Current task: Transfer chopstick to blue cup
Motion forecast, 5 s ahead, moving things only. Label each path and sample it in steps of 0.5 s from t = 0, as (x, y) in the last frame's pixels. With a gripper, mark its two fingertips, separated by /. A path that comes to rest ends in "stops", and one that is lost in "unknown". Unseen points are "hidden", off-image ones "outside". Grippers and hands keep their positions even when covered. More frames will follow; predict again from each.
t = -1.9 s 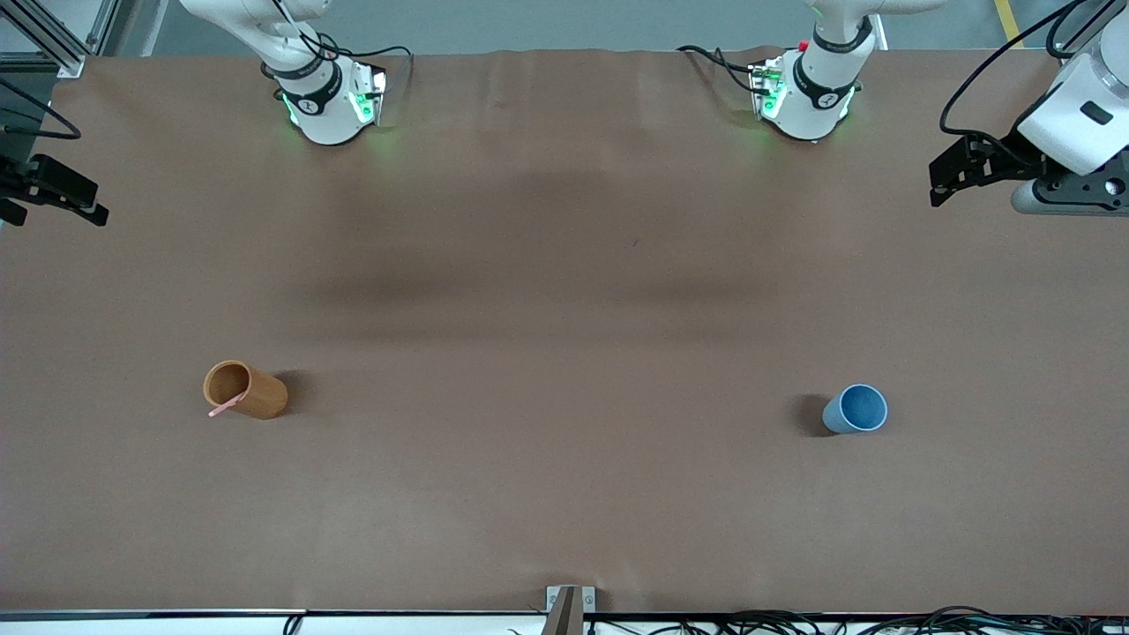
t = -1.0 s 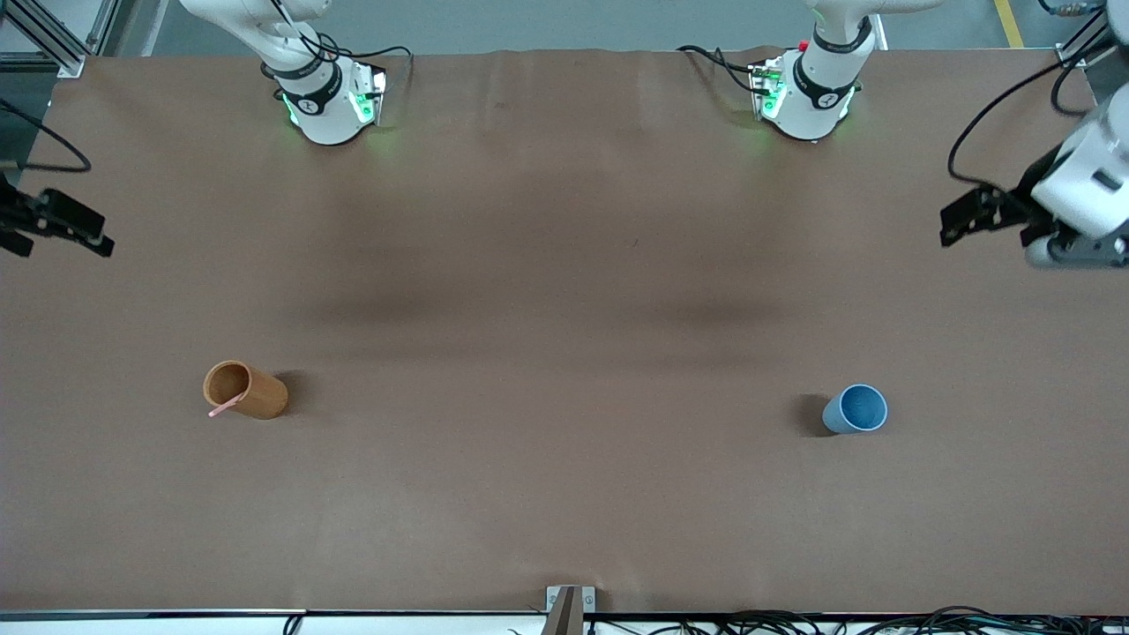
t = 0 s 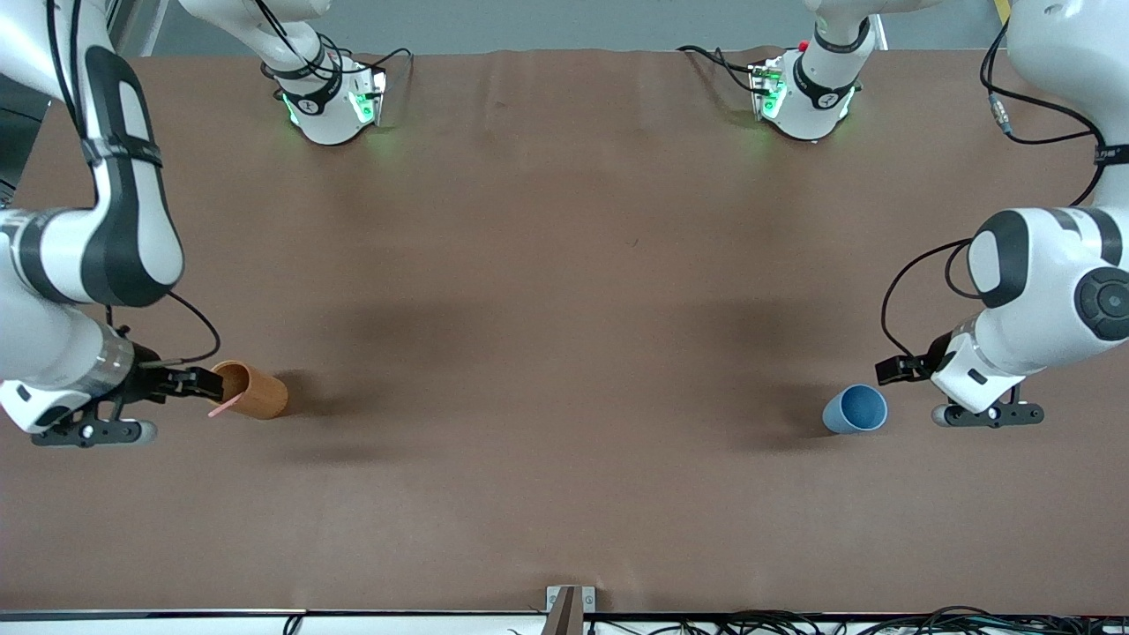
pink chopstick: (242, 399) (242, 399) (242, 399) (215, 384) (188, 369) (160, 354) (136, 303) (111, 253) (93, 265) (99, 282) (195, 278)
blue cup: (856, 409) (856, 409) (856, 409) (800, 391) (743, 372) (685, 353) (625, 334) (565, 316) stops
robot's left gripper: (883, 380)/(934, 378) (869, 403)/(913, 401) (867, 409)/(897, 408) (876, 410)/(880, 410) (839, 396)/(842, 396) (704, 350)/(706, 350) (607, 315)/(610, 315) (583, 309)/(586, 309) (565, 319)/(594, 311) (648, 328)/(704, 307) (849, 305)/(920, 290)
robot's right gripper: (164, 393)/(217, 392) (191, 414)/(234, 413) (201, 414)/(225, 413) (208, 413)/(219, 413) (183, 408)/(189, 408) (106, 358)/(114, 358) (45, 254)/(53, 253) (45, 241)/(54, 241) (20, 250)/(29, 250) (28, 275)/(37, 275) (103, 270)/(111, 270)

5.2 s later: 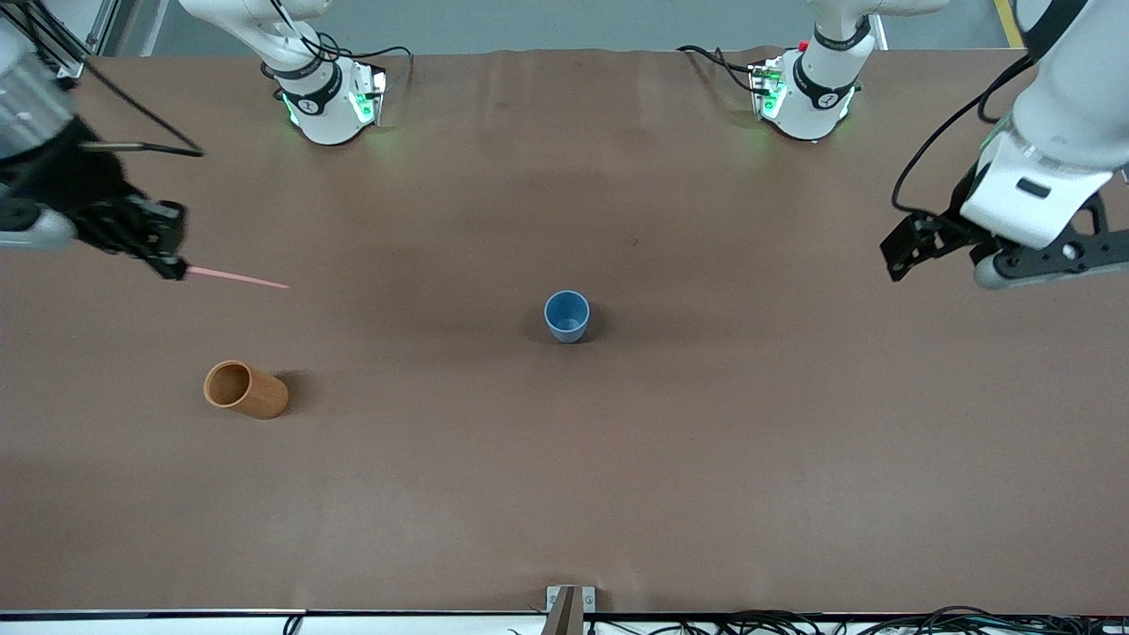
pink chopstick: (233, 277) (396, 292) (530, 310) (558, 312) (558, 315) (561, 326) stops
robot's left gripper: (895, 274)/(971, 262) (931, 230)/(1010, 224) (941, 208)/(1022, 208) (942, 203)/(1020, 201) stops
robot's right gripper: (177, 271)/(185, 271) (407, 287)/(414, 287) (512, 300)/(519, 301) (543, 301)/(550, 301) (548, 300)/(554, 299) (542, 320)/(552, 319) (522, 325)/(572, 323) (381, 310)/(449, 320) (151, 260)/(224, 274) outside/(73, 208) outside/(49, 158)

